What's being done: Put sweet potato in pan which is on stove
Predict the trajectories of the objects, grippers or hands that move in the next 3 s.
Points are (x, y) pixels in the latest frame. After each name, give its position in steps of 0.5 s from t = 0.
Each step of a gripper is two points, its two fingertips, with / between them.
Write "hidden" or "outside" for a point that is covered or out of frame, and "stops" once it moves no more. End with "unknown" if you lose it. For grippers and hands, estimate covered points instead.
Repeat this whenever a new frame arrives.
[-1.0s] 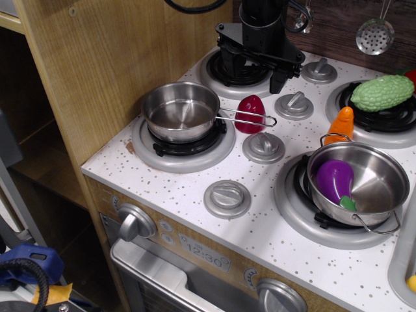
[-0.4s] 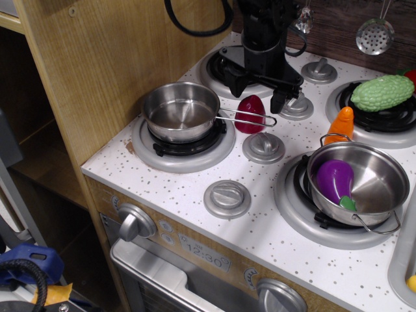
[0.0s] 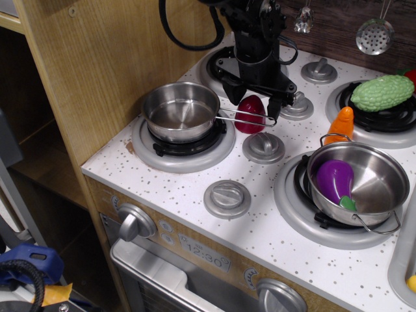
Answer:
dark red toy sweet potato: (250, 115) (250, 115) (246, 109) (237, 67) (200, 62) (184, 86) (177, 103)
black robot gripper: (235, 105)/(272, 120) (231, 113)/(269, 125) (232, 113)/(262, 123) (222, 68)/(253, 82) (185, 60)/(217, 79) (169, 81)/(201, 98) (162, 93)/(194, 109)

